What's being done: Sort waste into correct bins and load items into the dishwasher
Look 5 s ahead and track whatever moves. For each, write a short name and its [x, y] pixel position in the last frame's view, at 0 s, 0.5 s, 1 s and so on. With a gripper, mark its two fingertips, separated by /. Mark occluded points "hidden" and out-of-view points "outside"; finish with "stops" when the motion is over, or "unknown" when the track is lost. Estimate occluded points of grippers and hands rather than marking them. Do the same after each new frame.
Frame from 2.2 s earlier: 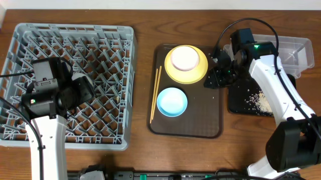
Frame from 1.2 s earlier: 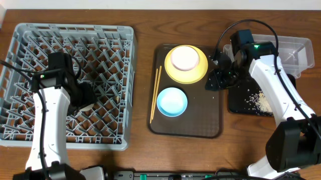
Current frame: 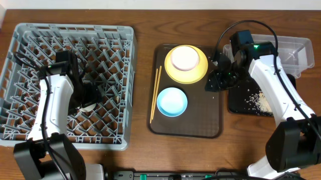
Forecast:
robot's left gripper: [78, 110]/[98, 101] [76, 96]/[97, 88] [95, 95]/[95, 95] [95, 96]/[95, 96] [95, 98]/[95, 98] [95, 98]/[95, 98] [95, 98]/[95, 98] [103, 96]/[103, 95] [122, 91]/[122, 91] [140, 84]/[141, 84] [145, 86]/[145, 86]

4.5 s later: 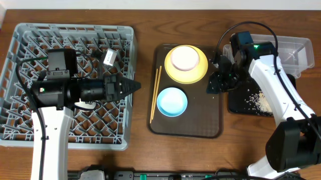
light blue bowl: [172, 102] [172, 102] [172, 102] [172, 102] [172, 102] [172, 102] [172, 102] [167, 102] [150, 91] [121, 64] [108, 57]
robot's left gripper: [140, 84]/[141, 84] [145, 86]/[145, 86] [155, 98]/[155, 98] [131, 85]/[141, 90] [132, 80]/[149, 81] [171, 91]/[186, 97] [179, 106]/[188, 111] [180, 109]/[181, 110] [173, 85]/[174, 85] [127, 57]/[128, 57] [103, 42]/[103, 41]
robot's right gripper: [208, 91]/[217, 90] [208, 91]/[217, 90] [208, 92]/[217, 90] [206, 92]/[219, 90] [218, 89]/[234, 87] [228, 83]/[248, 82] [228, 83]/[248, 82] [229, 83]/[248, 82] [230, 83]/[249, 83] stops

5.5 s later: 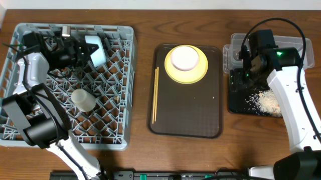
light blue bowl: [95, 51] [90, 61] [88, 65] stops
pale pink bowl: [185, 58] [185, 58] [185, 58] [185, 58] [185, 58] [185, 58] hidden hidden [158, 44] [134, 45] [111, 45]
robot's left gripper: [97, 47]/[97, 47] [84, 63]/[85, 57] [66, 72]/[74, 62] [79, 54]/[94, 49] [156, 35]/[174, 41] [187, 58]/[201, 66] [188, 66]/[195, 70] [190, 66]/[191, 66] [159, 35]/[160, 35] [117, 32]/[117, 32] [111, 40]/[111, 40]
robot's right gripper: [230, 86]/[250, 86] [230, 87]/[250, 87] [231, 87]/[250, 87] [238, 85]/[260, 89] [252, 87]/[275, 95] [252, 89]/[275, 97] [252, 91]/[275, 99] stops

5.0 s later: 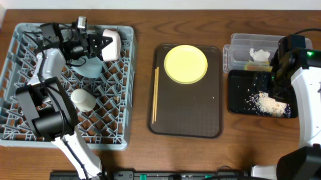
pale pink bowl: [111, 45] [108, 48] [106, 52] [104, 53] hidden [104, 53] stops
robot's left gripper: [111, 40]/[111, 40] [96, 44]/[96, 39] [85, 45]/[88, 36] [68, 43]/[77, 32] [109, 64]/[131, 60] [139, 87]/[160, 85] [157, 95]/[177, 96] [156, 97]/[175, 98] [157, 98]/[176, 99] [161, 99]/[171, 99] [163, 99]/[166, 100]

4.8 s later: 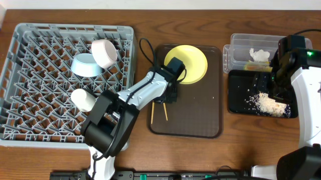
wooden chopstick: [162, 93] [163, 93] [159, 89] [138, 86] [121, 84] [124, 85] hidden hidden hidden hidden hidden
robot's left gripper: [163, 99]/[168, 99] [164, 99]/[165, 99] [159, 93]/[160, 93] [128, 85]/[129, 85] [123, 85]/[124, 85] [116, 85]/[128, 87] [122, 80]/[135, 82] [154, 89]/[165, 93] [158, 101]/[168, 106] [156, 102]/[166, 106] [154, 100]/[164, 103]

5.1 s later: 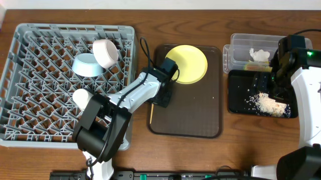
robot's left gripper: [153, 99]/[164, 103] [154, 98]/[164, 100] [157, 100]/[161, 101] [157, 103]/[157, 103] [156, 99]/[157, 99] [155, 98]/[155, 98] [155, 98]/[155, 98] [152, 96]/[159, 97] [153, 95]/[160, 95] stops

